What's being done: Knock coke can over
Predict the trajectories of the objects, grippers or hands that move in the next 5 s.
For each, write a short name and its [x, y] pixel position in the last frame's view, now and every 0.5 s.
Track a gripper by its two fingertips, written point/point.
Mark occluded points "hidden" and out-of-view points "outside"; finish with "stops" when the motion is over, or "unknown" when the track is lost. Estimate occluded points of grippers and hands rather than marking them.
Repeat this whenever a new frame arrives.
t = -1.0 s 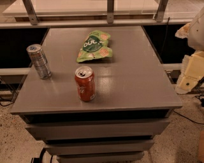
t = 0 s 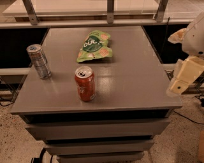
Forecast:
red coke can: [85, 84] [85, 84] [85, 84] [85, 84] [83, 82] [83, 78] [84, 68] [87, 58] [91, 53] [105, 64] [120, 69]
robot gripper: [171, 94]/[169, 39] [138, 103]/[140, 53] [107, 112]/[113, 65] [90, 110]/[98, 68] [73, 103]/[83, 69] [72, 93]/[80, 69] [75, 81]/[82, 62] [81, 71]/[86, 53] [88, 68]/[90, 51] [105, 76]/[105, 60] [122, 80]/[120, 64]

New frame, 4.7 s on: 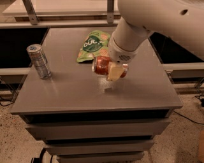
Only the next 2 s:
red coke can: [110, 67] [126, 69] [134, 72] [139, 75] [143, 78]
robot gripper: [111, 79]/[110, 63] [128, 81]/[125, 65] [138, 84]/[129, 63] [144, 89]/[128, 59] [151, 93]/[127, 55]

